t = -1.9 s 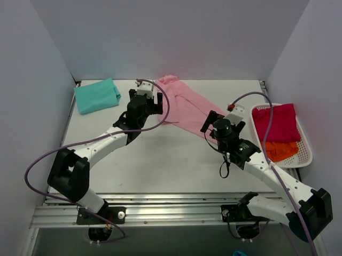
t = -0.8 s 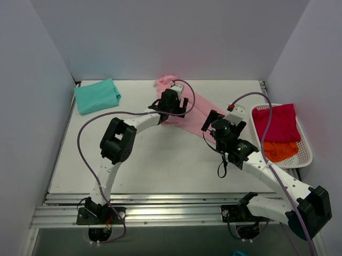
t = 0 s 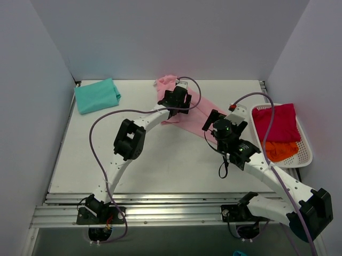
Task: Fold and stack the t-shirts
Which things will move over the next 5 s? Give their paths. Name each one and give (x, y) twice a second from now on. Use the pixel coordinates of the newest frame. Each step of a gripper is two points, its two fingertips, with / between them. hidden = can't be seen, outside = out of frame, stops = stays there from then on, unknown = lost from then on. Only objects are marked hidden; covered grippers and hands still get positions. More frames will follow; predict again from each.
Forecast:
pink t-shirt: (186, 109) (186, 109) (186, 109) (186, 110) (169, 115) (160, 119) stops
left gripper: (167, 92)/(190, 96) (167, 92)/(187, 96) (173, 94)/(181, 96) (174, 95)/(178, 96) (141, 102)/(144, 103) (128, 122)/(131, 124) (130, 120)/(143, 134) (127, 135)/(140, 151) (131, 138)/(140, 149) (135, 140)/(140, 146) (136, 142)/(139, 144)
right gripper: (214, 110)/(245, 123) (214, 110)/(245, 123) (214, 110)/(245, 123) (214, 111)/(245, 123) (206, 114)/(237, 124) (202, 124)/(231, 134) (202, 134)/(230, 145) (204, 136)/(232, 148) (207, 136)/(234, 149) (206, 136)/(226, 147) (202, 145)/(208, 148)

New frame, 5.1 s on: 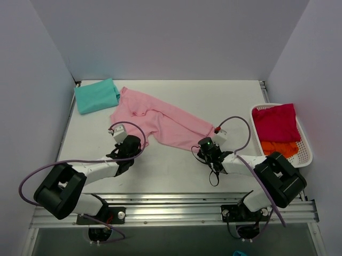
pink t-shirt: (158, 121) (160, 129) (169, 138) (181, 132) (180, 134) (179, 158) (187, 160) (178, 150) (173, 133) (170, 125) (170, 125)
left gripper: (136, 142)/(139, 144) (127, 134)/(129, 136) (98, 95)/(101, 96) (88, 85)/(92, 86) (67, 110)/(70, 112) (49, 136)/(53, 138) (102, 96)/(106, 98) (133, 96)/(136, 97) (137, 86)/(140, 87) (128, 77)/(137, 75) (120, 89)/(139, 86)
right gripper: (201, 147)/(205, 148) (214, 139)/(217, 139) (262, 112)/(265, 111) (284, 100)/(287, 98) (292, 99)/(296, 97) (322, 117)/(326, 115) (250, 85)/(253, 83) (225, 99)/(227, 98) (213, 93)/(216, 92) (214, 81)/(227, 88) (213, 83)/(237, 97)

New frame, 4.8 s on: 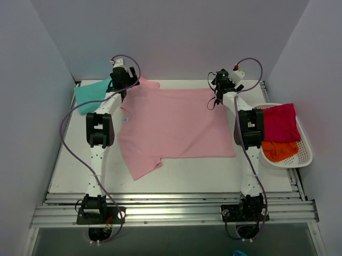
left gripper: (117, 73)/(133, 68) (124, 109)/(147, 108) (125, 140)/(149, 138) (119, 158)/(136, 151) (122, 165)/(134, 157) (129, 169)/(137, 165) (132, 171)/(137, 169) (133, 171)/(136, 170) (131, 169)/(133, 169) (130, 168)/(132, 168) (130, 164)/(132, 164)
right gripper: (220, 71)/(242, 86) (204, 97)/(232, 111) (207, 123)/(236, 139) (226, 137)/(251, 156) (225, 131)/(252, 150) (226, 131)/(252, 150) (228, 135)/(248, 152) (229, 138)/(244, 153) (227, 143)/(237, 154) (223, 155)/(226, 156) (224, 155)/(226, 156)

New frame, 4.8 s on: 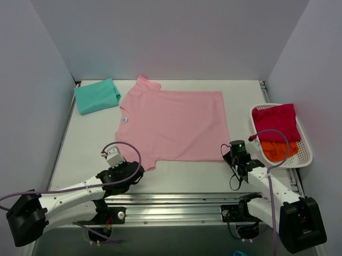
pink t-shirt: (169, 127) (171, 125) (173, 123) (175, 121) (175, 118) (175, 115) (174, 112) stops
left gripper: (129, 167)/(132, 167) (131, 157)/(133, 157) (132, 146)/(135, 147) (133, 136)/(136, 137) (136, 125)/(139, 127) (138, 115)/(141, 117) (137, 113)/(139, 114) (132, 95)/(139, 106) (132, 102)/(138, 110) (135, 116)/(137, 117) (139, 118)/(142, 120)
right gripper: (224, 156)/(227, 158) (224, 151)/(226, 153) (223, 146)/(226, 148) (222, 141)/(225, 142) (220, 131)/(223, 132) (218, 121)/(220, 123) (217, 116)/(220, 117) (216, 101)/(229, 114) (217, 106)/(227, 116) (215, 118)/(218, 120) (210, 122)/(212, 123)

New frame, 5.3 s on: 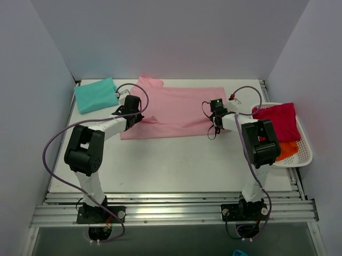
pink t-shirt: (174, 111) (173, 110) (173, 109) (173, 109) (173, 109) (173, 109) (173, 109) (173, 109) (173, 109) (176, 113) (178, 124)
left gripper: (141, 116)/(143, 117) (142, 116)/(144, 117) (149, 117)/(152, 118) (152, 122)/(154, 124) (155, 111)/(158, 113) (141, 103)/(151, 115) (133, 111)/(146, 127) (133, 124)/(143, 137) (134, 131)/(139, 136) (134, 136)/(138, 139) (134, 148)/(137, 150)
right gripper: (210, 117)/(213, 118) (209, 109)/(212, 110) (212, 105)/(214, 106) (212, 108)/(214, 109) (213, 107)/(216, 108) (224, 100)/(239, 115) (227, 105)/(247, 126) (223, 117)/(239, 132) (217, 122)/(222, 127) (217, 132)/(220, 134) (220, 142)/(222, 143)

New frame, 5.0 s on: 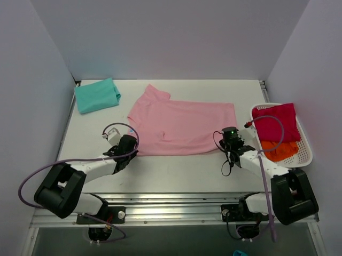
pink t-shirt: (178, 126) (179, 135) (177, 136) (177, 136) (177, 136) (177, 136) (177, 136) (172, 133) stops
left gripper: (134, 150)/(137, 152) (129, 148)/(135, 154) (125, 115)/(141, 128) (128, 75)/(144, 71) (136, 85)/(147, 83) (149, 95)/(152, 95) (144, 99)/(146, 101) (133, 98)/(136, 99) (134, 98)/(137, 99) (137, 97)/(139, 98) (137, 96)/(139, 97)
right gripper: (220, 142)/(222, 144) (228, 137)/(244, 148) (235, 121)/(258, 143) (229, 115)/(253, 135) (231, 114)/(255, 135) (231, 114)/(255, 135) (214, 100)/(230, 113) (215, 97)/(225, 105) (210, 98)/(216, 102) stops

